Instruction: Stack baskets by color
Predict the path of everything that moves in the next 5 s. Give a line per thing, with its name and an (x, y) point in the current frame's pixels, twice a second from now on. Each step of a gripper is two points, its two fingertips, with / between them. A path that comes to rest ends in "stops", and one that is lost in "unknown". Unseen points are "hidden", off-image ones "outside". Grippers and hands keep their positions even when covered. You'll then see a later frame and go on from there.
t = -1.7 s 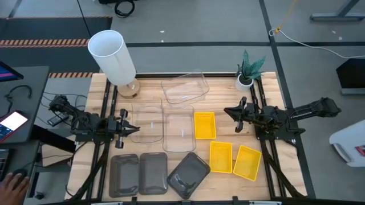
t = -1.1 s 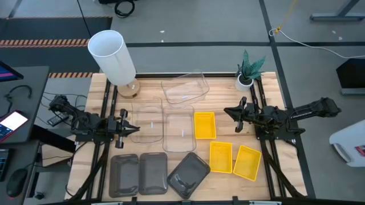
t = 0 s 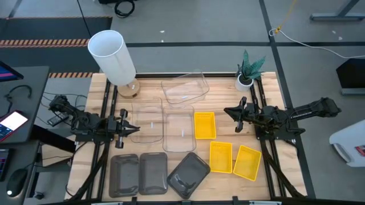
robot's right gripper: (223, 109)/(224, 109) (223, 109)/(224, 109) (223, 109)/(224, 109) (223, 109)/(224, 109) (223, 109)/(224, 108) (225, 107)/(225, 106) (217, 115)/(217, 115) (201, 121)/(201, 120) (184, 130)/(184, 126) (175, 140)/(176, 133) (165, 142)/(165, 135)

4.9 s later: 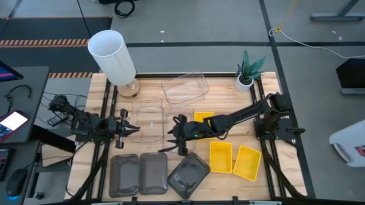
clear plastic basket: (147, 121) (147, 121) (147, 121) (147, 121) (148, 121) (150, 117) (152, 114) (155, 107) (165, 100) (182, 111) (187, 120)
clear plastic basket: (179, 129) (179, 129) (179, 129) (179, 129) (180, 129) (183, 128) (186, 128) stops
yellow basket: (205, 125) (205, 125) (205, 125) (205, 125) (205, 125) (208, 125) (210, 125) (212, 125) stops
robot's right gripper: (167, 141)/(167, 134) (154, 142)/(154, 135) (150, 144)/(150, 137) (153, 145)/(152, 138) (155, 140)/(155, 136) (156, 138)/(156, 137) (161, 137)/(161, 136) (165, 132)/(165, 132) (173, 125)/(173, 124) (190, 141)/(190, 140) (195, 150)/(195, 150)

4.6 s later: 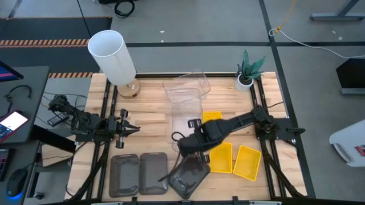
clear plastic basket: (186, 114) (187, 121) (188, 126) (188, 127) (189, 128) (189, 128) (189, 128) (189, 128) (189, 128) (190, 131) (190, 132)
clear plastic basket: (186, 88) (186, 88) (186, 88) (186, 88) (186, 88) (186, 88) (186, 88) (186, 88) (188, 89) (188, 87) (184, 76)
robot's right gripper: (193, 144)/(193, 143) (194, 150)/(194, 150) (195, 152)/(195, 148) (194, 142)/(194, 137) (191, 112)/(191, 109) (199, 88)/(200, 86) (203, 79)/(208, 74) (203, 84)/(207, 80) (204, 83)/(205, 82) (204, 77)/(204, 77) (198, 66)/(198, 66)

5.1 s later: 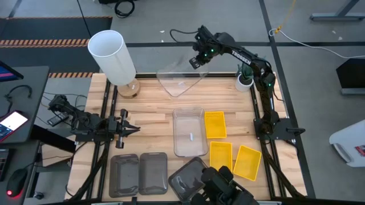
clear plastic basket: (190, 132) (190, 132) (190, 132) (190, 132) (194, 136) (197, 137) (198, 136) (200, 136) stops
clear plastic basket: (190, 133) (190, 133) (190, 133) (190, 133) (194, 137) (197, 138) (198, 137) (200, 137) stops
clear plastic basket: (182, 74) (186, 92) (189, 109) (192, 128) (195, 135) (197, 135) (198, 134) (199, 133) stops
yellow basket: (221, 157) (221, 157) (221, 157) (221, 157) (222, 157) (225, 158) (226, 158) stops
robot's right gripper: (197, 64)/(197, 64) (191, 71)/(191, 71) (187, 88)/(187, 88) (187, 103)/(187, 103) (191, 110)/(190, 109) (190, 112)/(189, 109) (190, 112)/(189, 107) (192, 110)/(192, 110) (190, 112)/(190, 112) (193, 115)/(192, 113) (194, 114)/(192, 109)

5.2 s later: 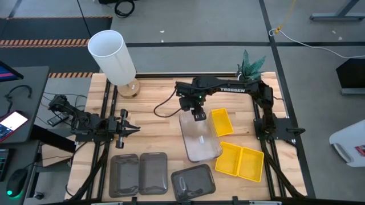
clear plastic basket: (201, 136) (201, 134) (195, 114) (193, 108) (193, 106) stops
clear plastic basket: (201, 137) (201, 136) (195, 115) (193, 109) (193, 107) stops
clear plastic basket: (201, 134) (200, 133) (194, 112) (193, 107) (193, 105) stops
robot's right gripper: (194, 115)/(192, 108) (195, 113)/(193, 104) (188, 94)/(186, 85) (185, 88)/(184, 78) (177, 116)/(176, 105) (173, 150)/(171, 139) (175, 166)/(175, 156) (164, 156)/(165, 145) (183, 171)/(182, 161) (191, 171)/(190, 162) (190, 162)/(190, 162)

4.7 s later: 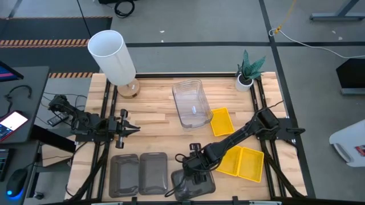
dark gray basket: (193, 182) (191, 173) (189, 163) (190, 160) (193, 162) (201, 166) (198, 162) (190, 157) (189, 157) (189, 160) (187, 163)
robot's left gripper: (140, 129)/(140, 130) (140, 129)/(140, 130) (140, 129)/(140, 130) (139, 128)/(139, 129) (144, 132)/(144, 133) (154, 143)/(154, 144) (157, 151)/(155, 157) (156, 164)/(154, 171) (166, 159)/(163, 166) (170, 161)/(166, 168) (169, 164)/(167, 168)
robot's right gripper: (193, 169)/(192, 162) (187, 157)/(186, 157) (185, 148)/(185, 148) (186, 146)/(186, 146) (188, 147)/(188, 147) (194, 153)/(193, 153) (192, 149)/(192, 149) (186, 147)/(186, 147) (189, 146)/(189, 146) (189, 152)/(189, 152) (187, 151)/(187, 151)

